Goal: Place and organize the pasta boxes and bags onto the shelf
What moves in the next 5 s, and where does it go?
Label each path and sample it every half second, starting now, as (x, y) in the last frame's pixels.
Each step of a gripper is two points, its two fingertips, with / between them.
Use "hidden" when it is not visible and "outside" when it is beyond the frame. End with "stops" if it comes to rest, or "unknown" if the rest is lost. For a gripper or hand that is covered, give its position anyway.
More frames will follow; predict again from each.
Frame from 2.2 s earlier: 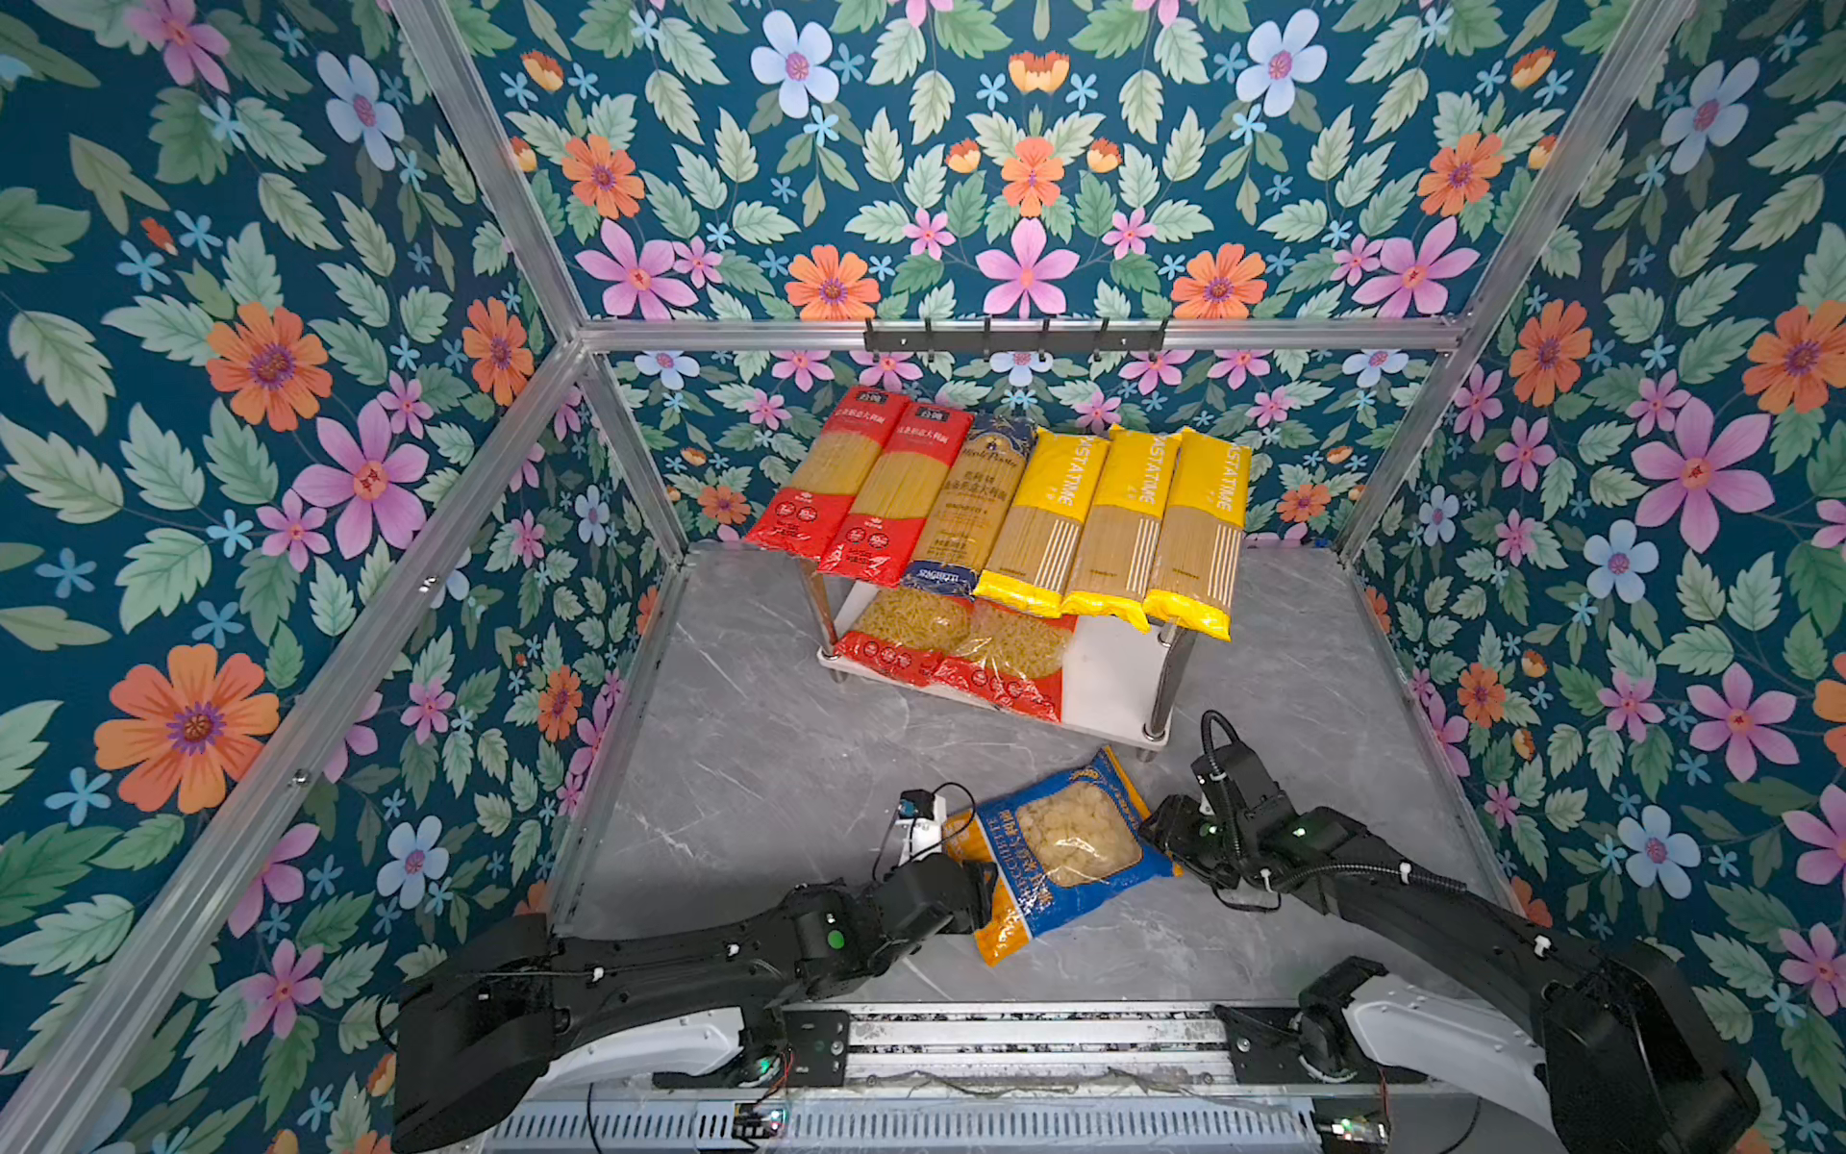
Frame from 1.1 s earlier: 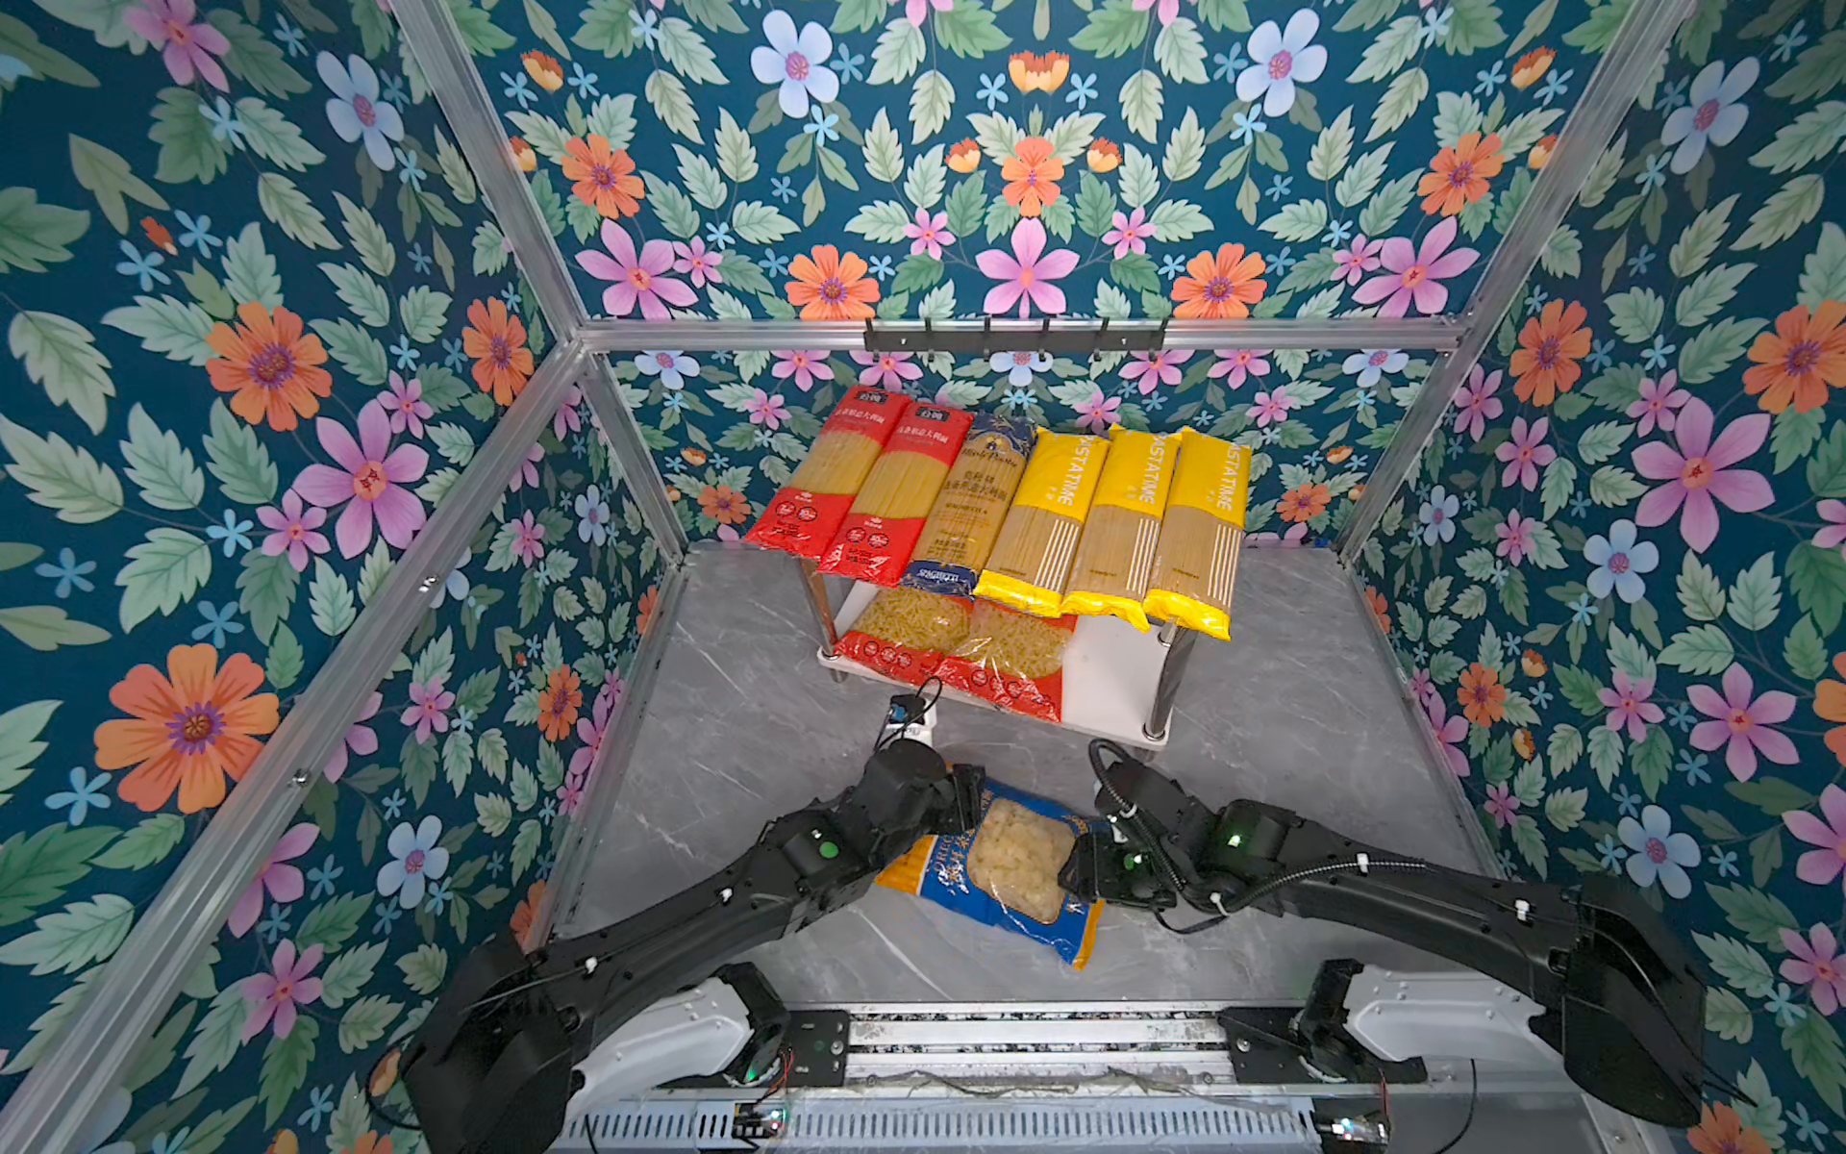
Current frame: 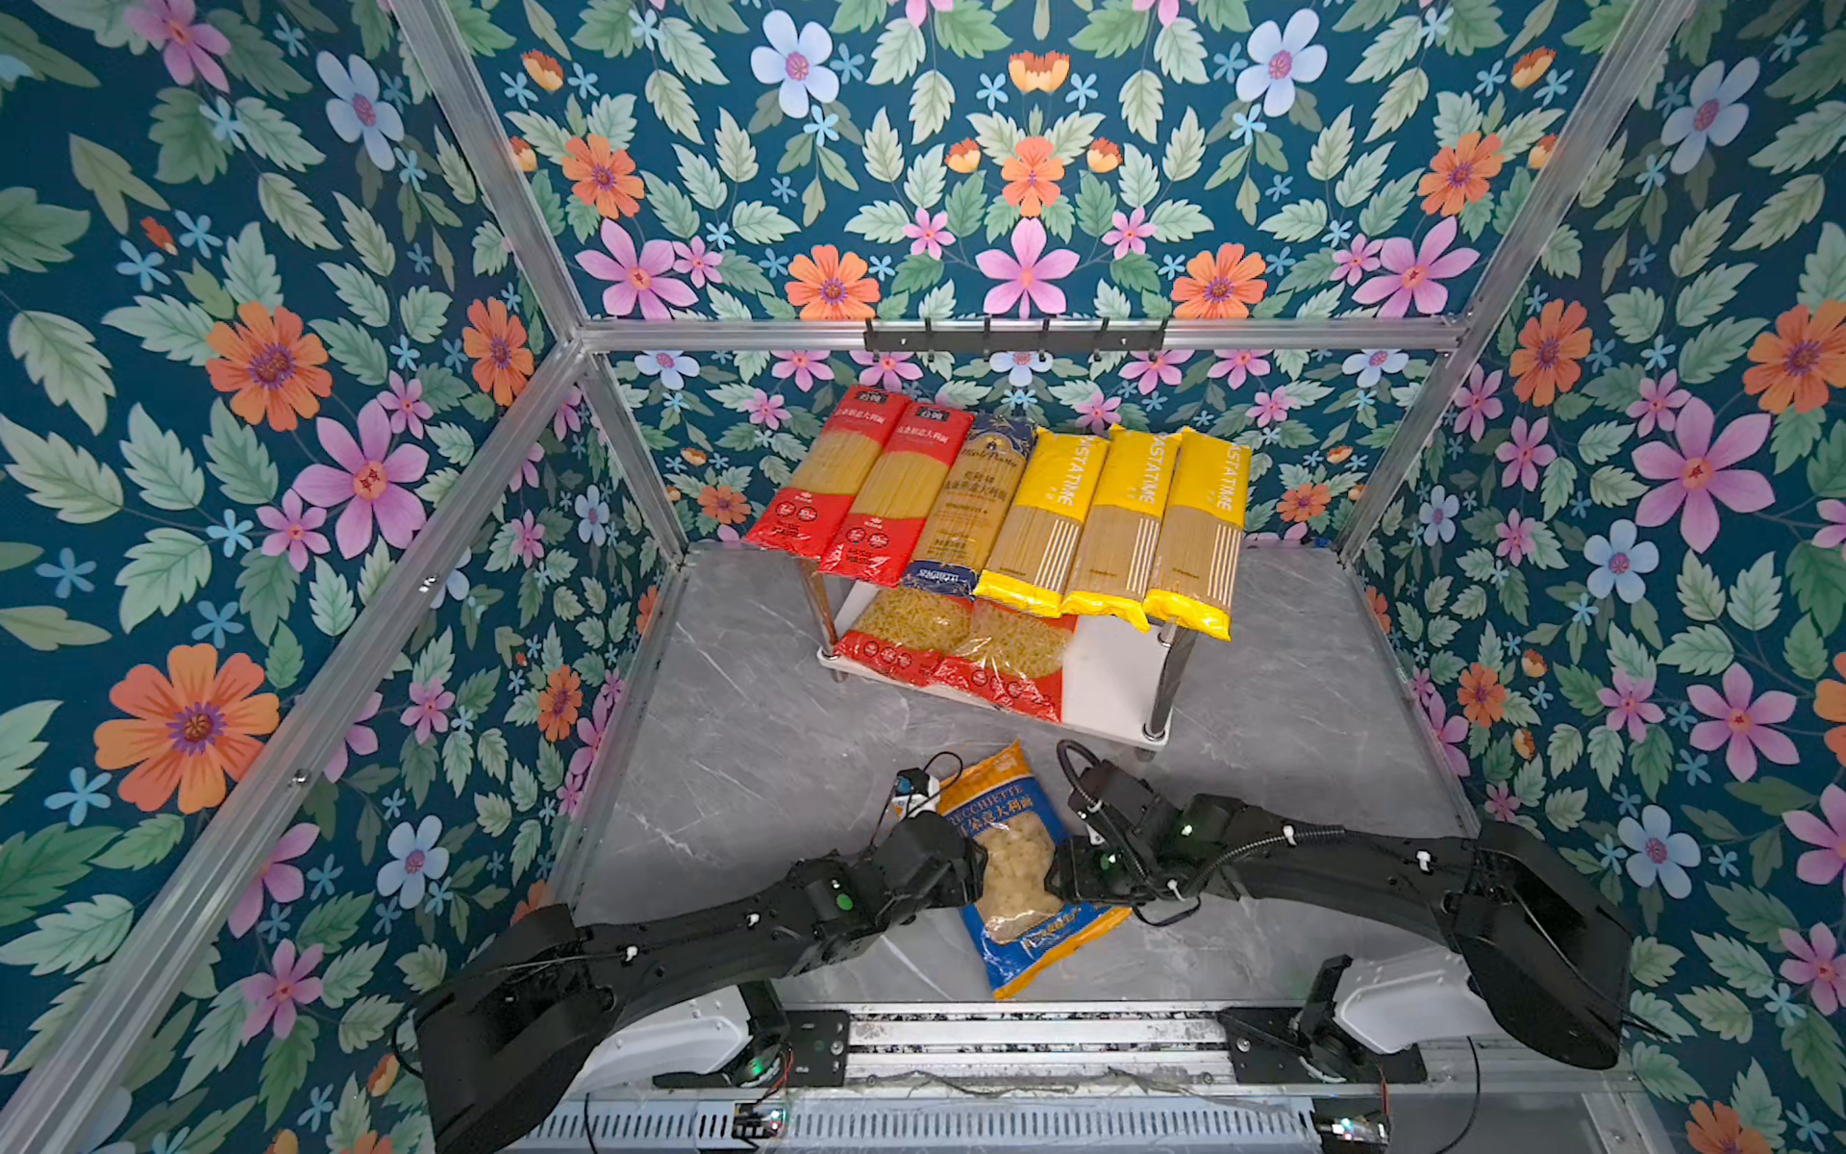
blue and orange pasta bag: (1021, 871) (1014, 873) (1011, 873) (1018, 856) (1036, 806) (1050, 730) (1070, 669) (1105, 661) stops
robot's left gripper: (942, 860)/(985, 856) (929, 872)/(974, 867) (951, 891)/(982, 886) (976, 858)/(984, 857) (1005, 803)/(1009, 803) (1020, 706)/(1022, 707) (1037, 635)/(1039, 636) (1103, 617)/(1105, 618) (1097, 639)/(1099, 640) (1076, 644)/(1094, 649) (1038, 673)/(1072, 681)
robot's right gripper: (1048, 889)/(1086, 891) (1054, 863)/(1099, 873) (1033, 870)/(1056, 873) (1043, 862)/(1047, 863) (1062, 813)/(1064, 813) (1087, 716)/(1089, 716) (1085, 701)/(1115, 696) (1163, 762)/(1192, 763) (1156, 769)/(1186, 770) (1147, 768)/(1177, 770) (1163, 769)/(1193, 773)

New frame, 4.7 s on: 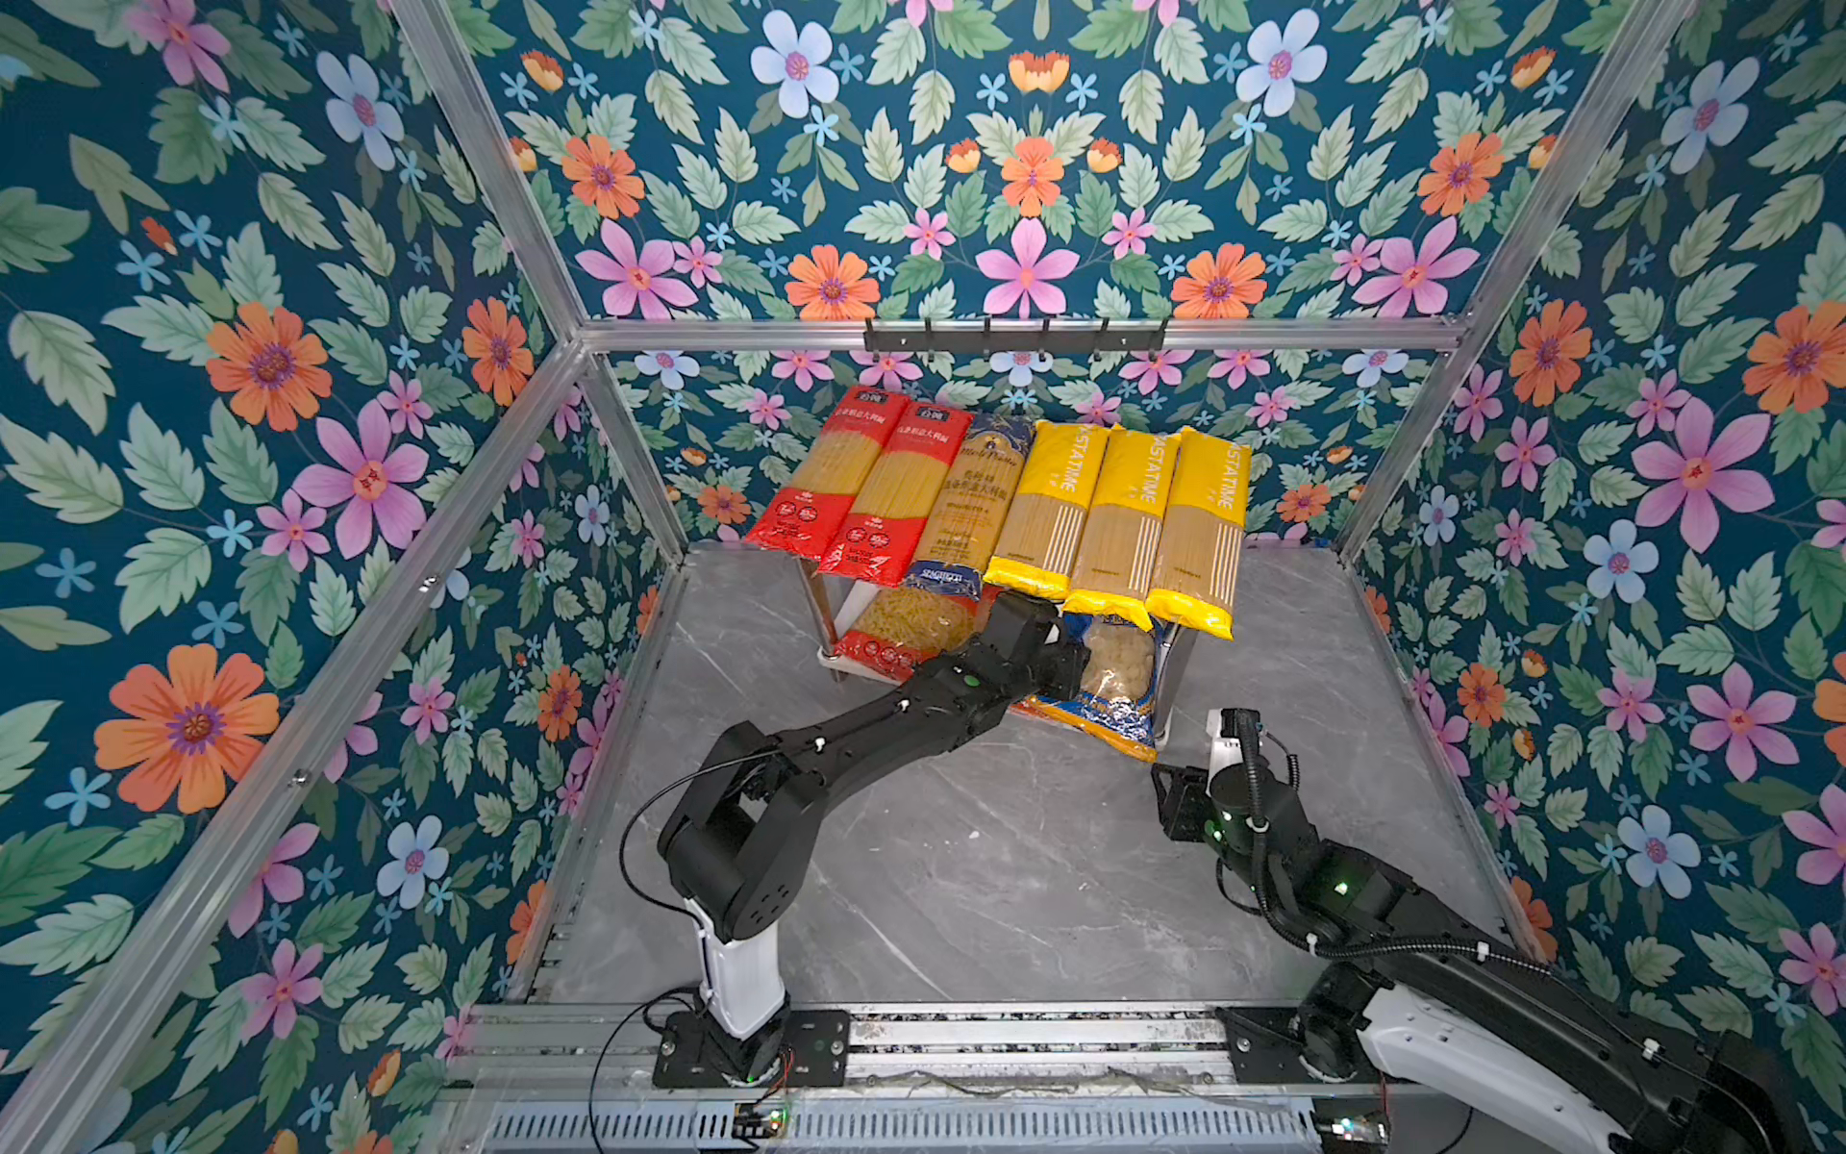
robot's left gripper: (1059, 646)/(1089, 653) (1009, 724)/(1045, 736) (818, 747)/(884, 754) (680, 757)/(741, 732) (702, 728)/(764, 708) (708, 700)/(771, 682) stops
robot's right gripper: (1152, 771)/(1182, 774) (1188, 762)/(1220, 768) (1264, 745)/(1319, 760) (1280, 735)/(1333, 751) (1273, 711)/(1322, 726) (1275, 716)/(1322, 730) (1259, 706)/(1305, 717) stops

